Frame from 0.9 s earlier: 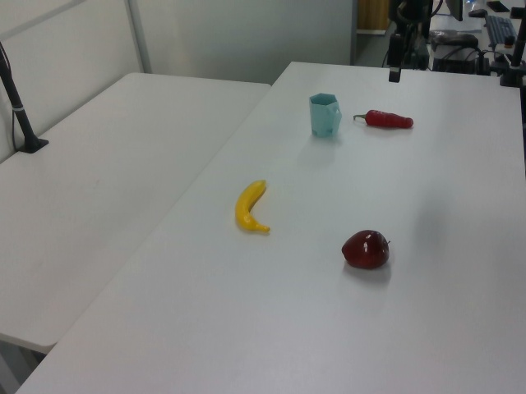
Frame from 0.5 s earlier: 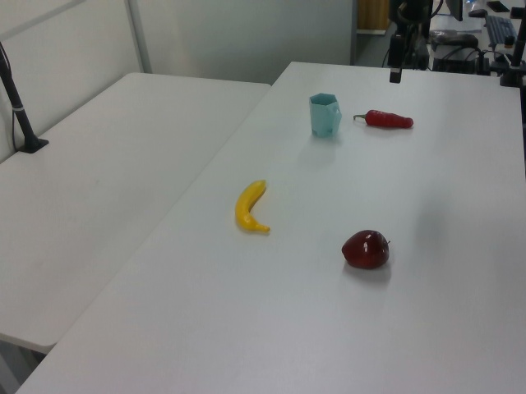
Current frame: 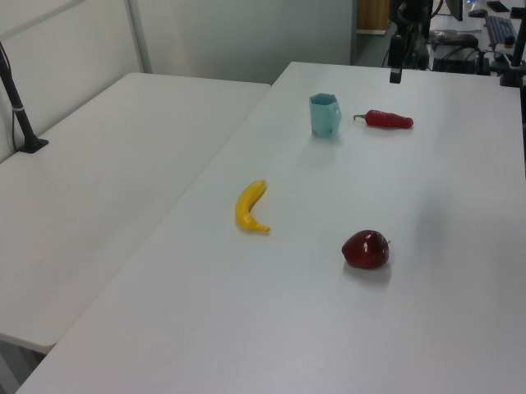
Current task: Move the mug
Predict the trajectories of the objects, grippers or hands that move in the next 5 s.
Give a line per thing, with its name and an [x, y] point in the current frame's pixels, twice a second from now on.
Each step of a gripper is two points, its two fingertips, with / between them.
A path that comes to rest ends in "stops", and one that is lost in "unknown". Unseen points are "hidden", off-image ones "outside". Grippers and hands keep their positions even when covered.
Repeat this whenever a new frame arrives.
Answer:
teal hexagonal mug: [325, 115] [325, 115] [325, 115] [325, 115] [325, 115] [325, 115] [324, 114] [323, 113] [318, 107] [341, 140] [357, 161]
gripper: [406, 65]/[396, 82] [407, 63]/[393, 79] [388, 67]/[366, 79] [372, 85]/[347, 94] [359, 105]/[335, 113] [350, 120]/[330, 126] [341, 123]/[333, 126] [339, 122]/[333, 124] [335, 113]/[329, 115] [357, 142]/[353, 146] [384, 167]/[381, 172]

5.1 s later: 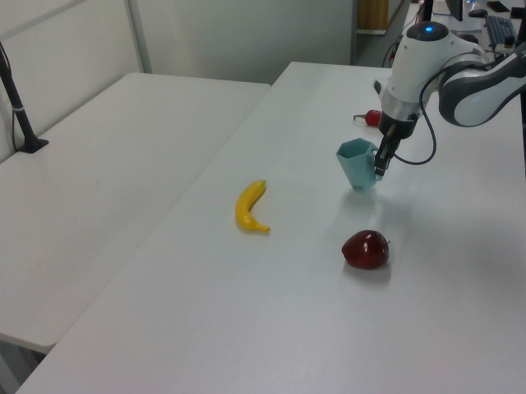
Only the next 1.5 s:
teal hexagonal mug: [359, 163] [367, 168] [375, 171] [376, 171]
gripper: [384, 168]/[381, 173] [392, 170]/[388, 177] [403, 155]/[393, 176] [397, 116]/[385, 138]

